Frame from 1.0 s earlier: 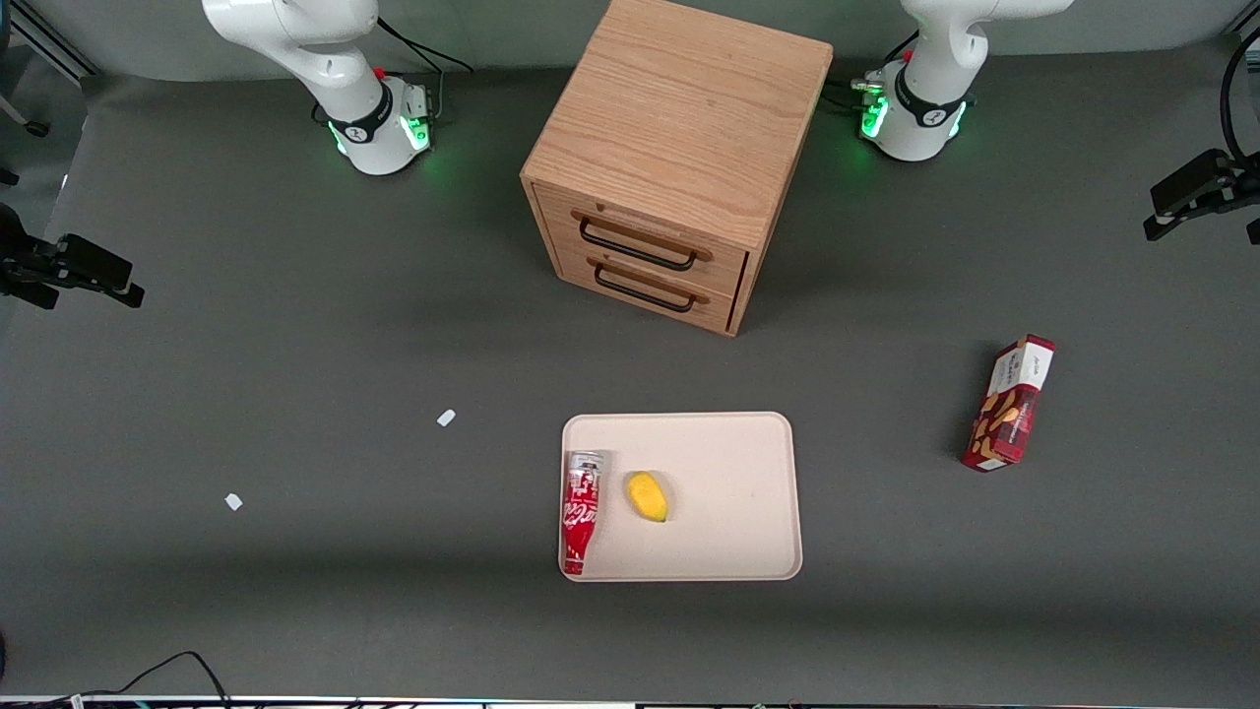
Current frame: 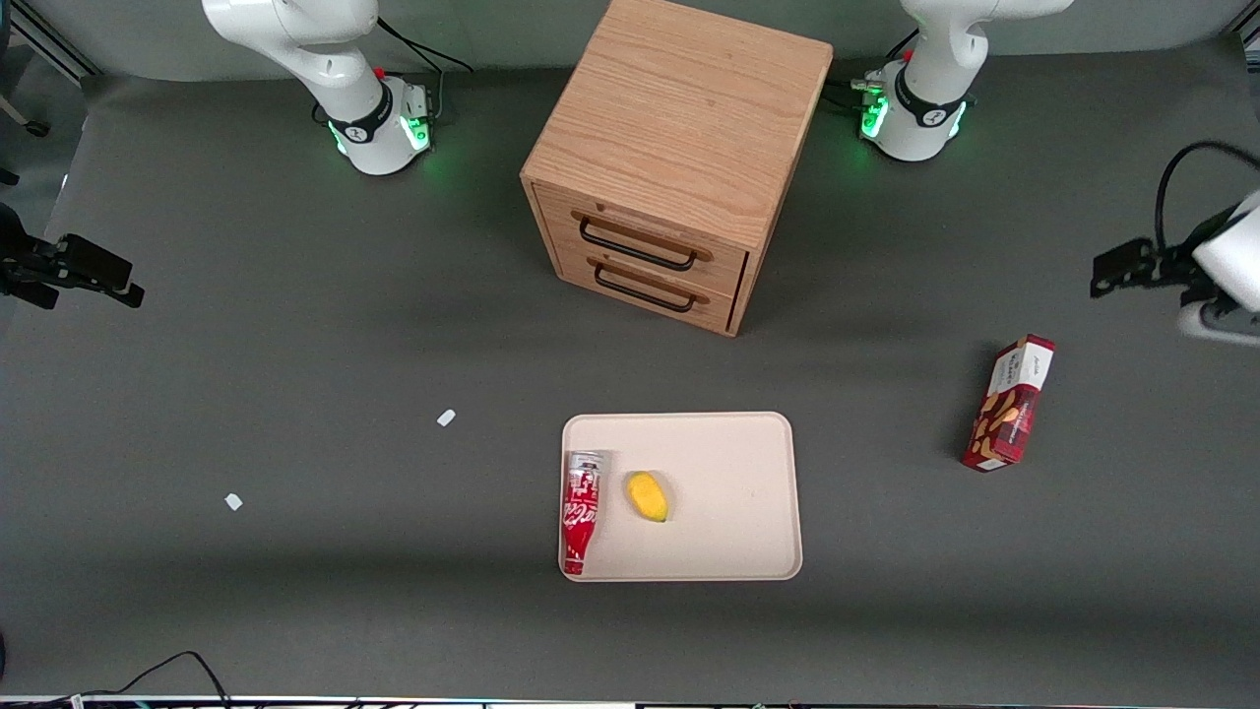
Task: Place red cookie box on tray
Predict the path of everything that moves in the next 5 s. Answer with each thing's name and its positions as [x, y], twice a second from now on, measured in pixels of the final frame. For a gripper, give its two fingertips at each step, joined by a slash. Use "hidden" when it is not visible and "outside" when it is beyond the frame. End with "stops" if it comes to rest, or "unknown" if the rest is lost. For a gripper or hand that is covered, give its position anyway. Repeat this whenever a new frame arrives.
red cookie box: [1010, 404] [1010, 404] [1010, 404] [1009, 404] [1008, 404] [1007, 395] [1005, 384] [934, 400] [814, 443] [781, 471] [780, 481]
gripper: [1096, 290]/[1180, 302] [1039, 361]/[1111, 377] [1001, 387]/[1063, 404] [982, 402]/[1036, 419] [996, 409]/[1014, 414] [1006, 409]/[1018, 413] [1032, 399]/[1042, 401] [927, 397]/[937, 398] [808, 459]/[817, 458] [776, 484]/[784, 484] [775, 493]/[784, 493]

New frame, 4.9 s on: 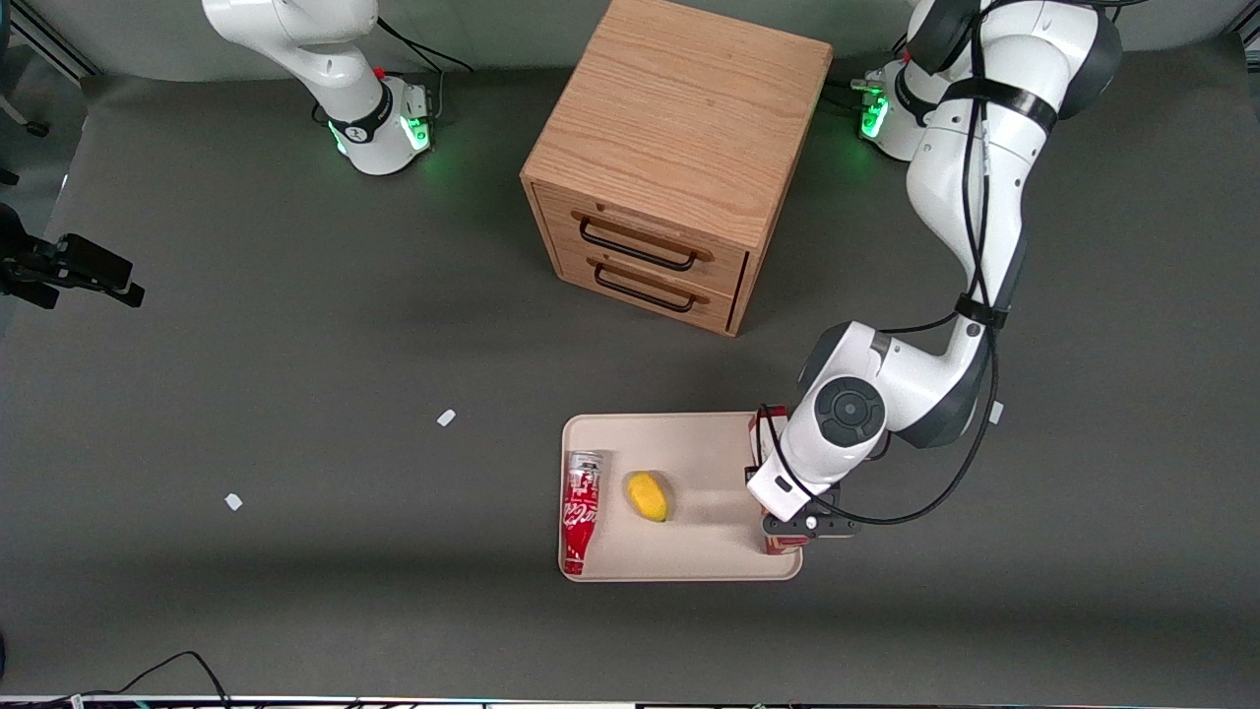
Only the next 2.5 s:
gripper: [774, 492]/[783, 492] [762, 503]/[798, 503] [811, 490]/[876, 481] [1014, 367]/[1093, 355] [1091, 238]/[1183, 232] [1132, 235]/[1228, 234]

